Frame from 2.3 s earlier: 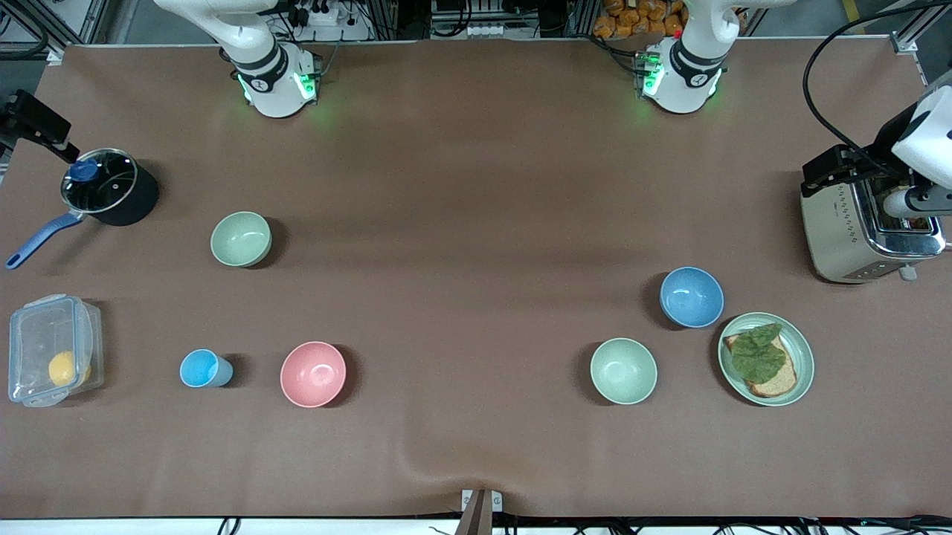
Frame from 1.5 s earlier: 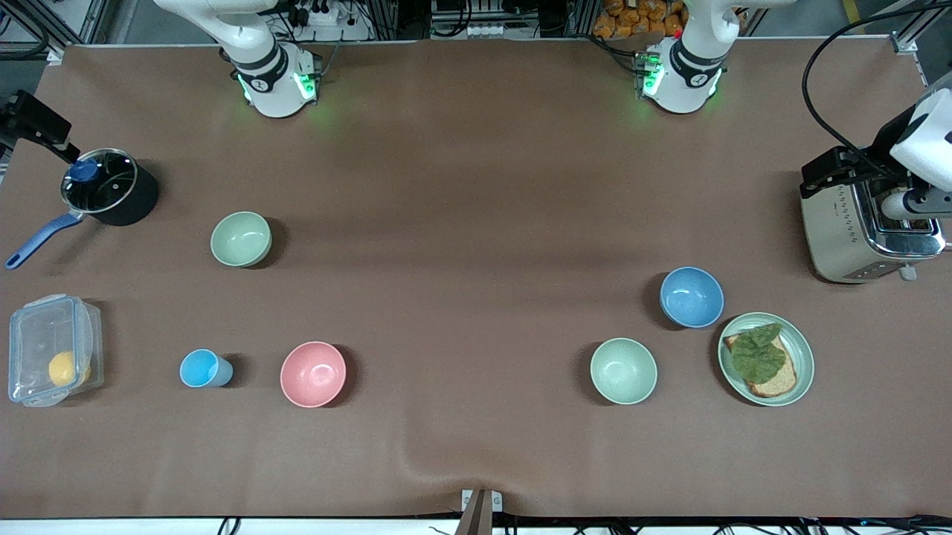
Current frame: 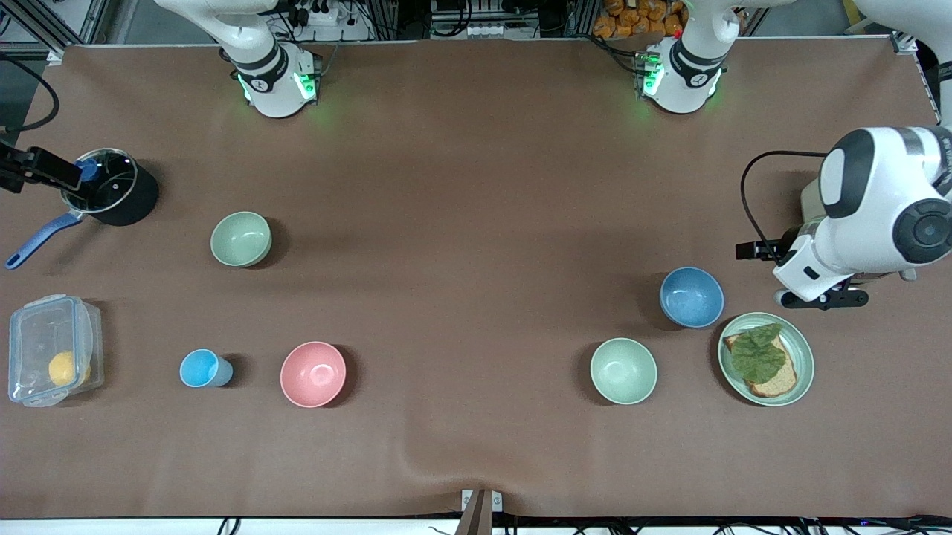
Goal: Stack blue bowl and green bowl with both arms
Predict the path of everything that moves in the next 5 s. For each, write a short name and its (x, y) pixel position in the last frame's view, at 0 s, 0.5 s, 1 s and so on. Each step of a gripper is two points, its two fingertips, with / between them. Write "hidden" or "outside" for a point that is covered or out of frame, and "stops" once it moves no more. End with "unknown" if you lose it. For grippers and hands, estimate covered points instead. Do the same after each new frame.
green bowl: (241, 239) (241, 239) (241, 239) (241, 239) (241, 239) (241, 239) (241, 239) (246, 250) (289, 250) (332, 250) (375, 243)
blue bowl: (692, 297) (692, 297) (692, 297) (692, 297) (689, 299) (686, 302) (686, 303) (689, 308) (689, 310) (689, 311) (675, 310)
robot's left gripper: (743, 254)/(791, 252) (720, 283)/(762, 281) (702, 296)/(742, 294) (697, 302)/(737, 301) (705, 303)/(720, 302) (711, 303)/(714, 303) (712, 305)/(715, 305) (715, 308)/(717, 308) (715, 309)/(718, 309) (716, 310)/(718, 310) (706, 311)/(708, 311)
robot's right gripper: (24, 188)/(86, 193) (63, 214)/(114, 218) (120, 238)/(164, 241) (161, 243)/(202, 244) (181, 247)/(219, 248) (193, 254)/(228, 255) (203, 255)/(229, 255) (218, 253)/(220, 253) (246, 246)/(248, 246) (307, 246)/(309, 246) (359, 239)/(361, 239)

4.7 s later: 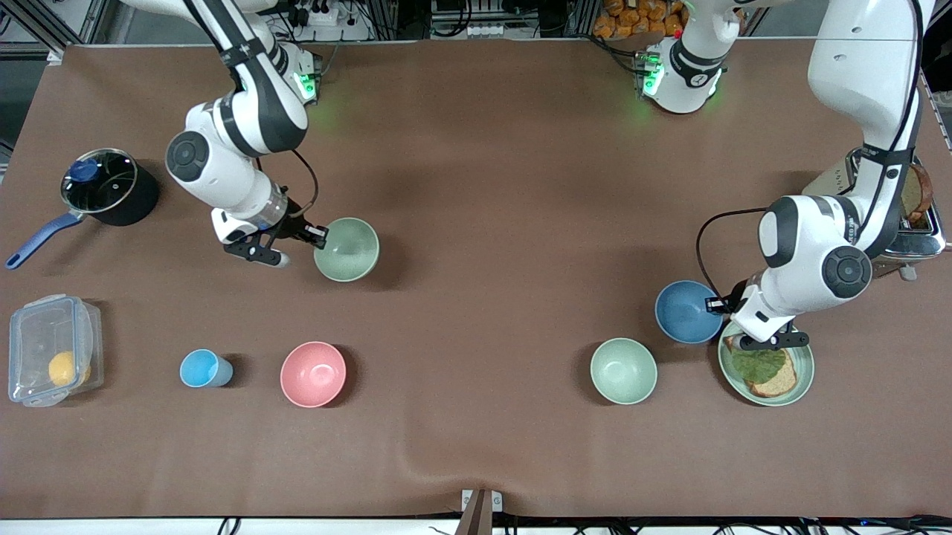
green bowl: (347, 250) (388, 240) (430, 230) (463, 223) (467, 225) (470, 226) (469, 227) (469, 227) hidden (467, 229) (467, 229)
blue bowl: (689, 312) (668, 309) (647, 307) (625, 302) (600, 293) (574, 283) (532, 259) (491, 235) (479, 230) (469, 225) (466, 226)
robot's left gripper: (715, 311)/(717, 311) (700, 311)/(702, 311) (674, 306)/(676, 306) (644, 294)/(647, 293) (607, 282)/(609, 281) (599, 278)/(602, 277) (562, 257)/(564, 257) (516, 229)/(518, 229) (503, 224)/(505, 223) (494, 219)/(496, 219) (488, 221)/(494, 219)
robot's right gripper: (320, 245)/(322, 245) (382, 232)/(384, 232) (419, 224)/(421, 225) (440, 217)/(442, 218) (439, 220)/(448, 224) (423, 216)/(449, 237) (401, 225)/(421, 255) (408, 233)/(418, 267) (417, 232)/(423, 267) (426, 228)/(431, 263) (427, 230)/(431, 265)

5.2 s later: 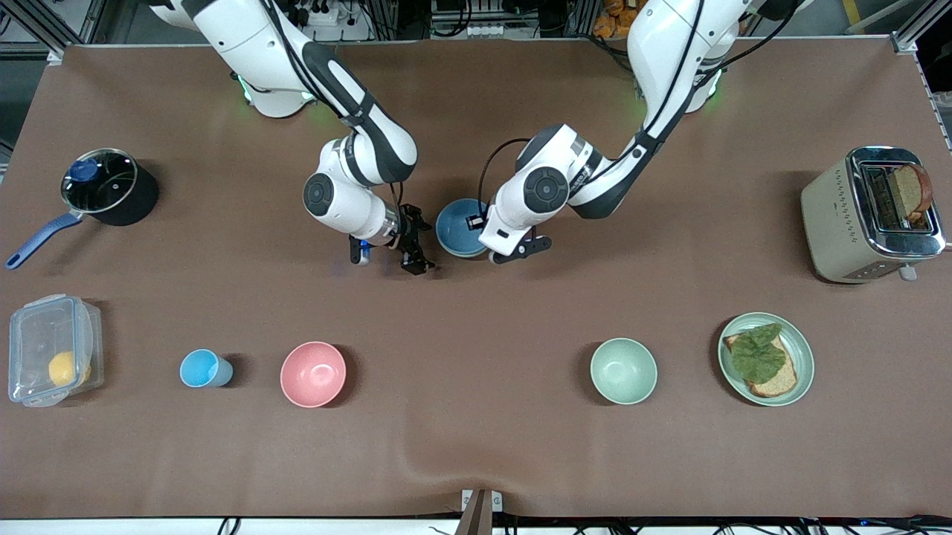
robot's left gripper: (479, 224)/(494, 219) (484, 247)/(521, 234) (540, 282)/(578, 264) (586, 292)/(628, 273) (663, 294)/(707, 271) (719, 265)/(771, 248) (754, 217)/(812, 207) (770, 205)/(828, 199) (804, 181)/(867, 179) (797, 176)/(859, 175) (796, 176)/(859, 174)
robot's right gripper: (429, 230)/(432, 265) (430, 229)/(433, 264) (414, 214)/(427, 247) (355, 202)/(376, 236) (288, 190)/(318, 220) (200, 182)/(238, 209) (125, 171)/(169, 200) (73, 148)/(123, 176) (35, 118)/(94, 137) (3, 141)/(62, 158) (4, 150)/(64, 165)

